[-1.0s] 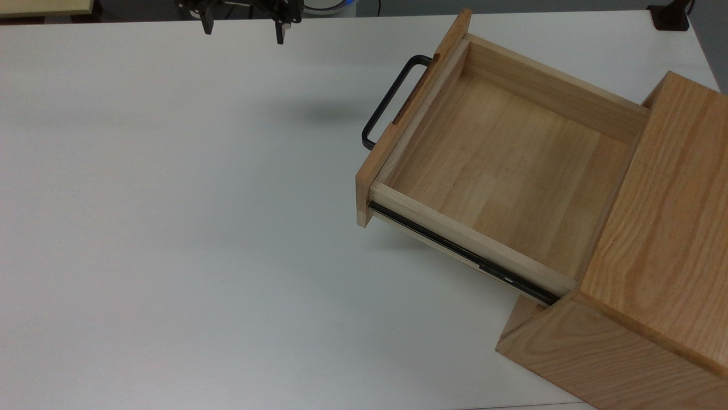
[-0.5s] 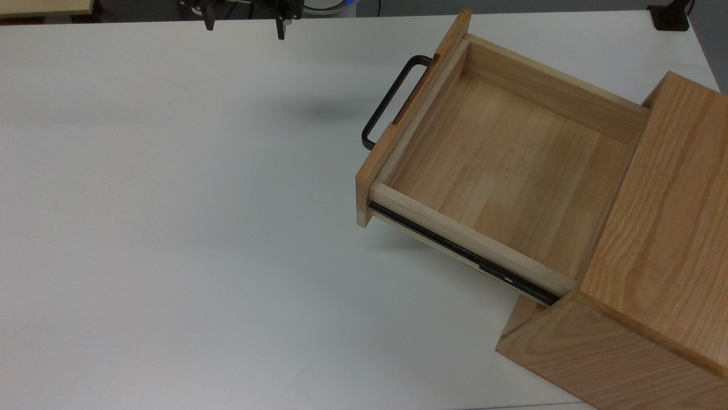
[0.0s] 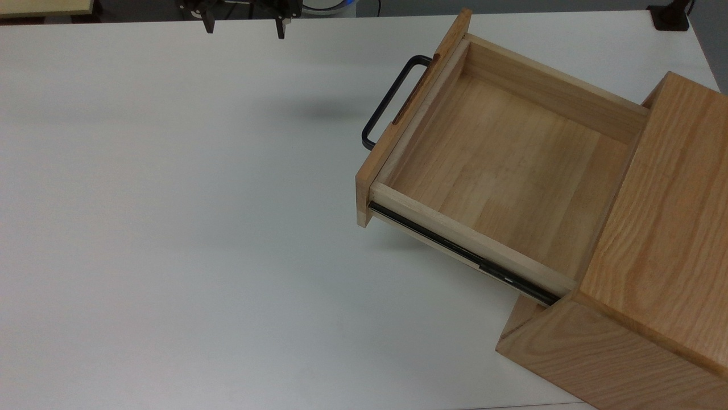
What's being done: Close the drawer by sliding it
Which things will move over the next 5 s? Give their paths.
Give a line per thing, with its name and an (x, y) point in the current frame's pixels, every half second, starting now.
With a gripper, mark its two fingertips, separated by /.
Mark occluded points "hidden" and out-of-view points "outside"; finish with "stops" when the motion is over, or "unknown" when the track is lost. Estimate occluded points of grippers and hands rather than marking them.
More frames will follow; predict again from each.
wooden drawer with black handle: (515, 169) (515, 169) (515, 169) (515, 169) (518, 170) (552, 186) (621, 218) (673, 242) (697, 253) (703, 256) (703, 256)
gripper: (216, 34)/(280, 39) (227, 42)/(276, 38) (271, 39)/(277, 35) (324, 66)/(326, 65) (372, 96)/(373, 96) (412, 127)/(413, 126) (477, 157)/(478, 157) (527, 200)/(527, 200) (564, 215)/(564, 215) (559, 219)/(559, 219) (485, 164)/(488, 163)

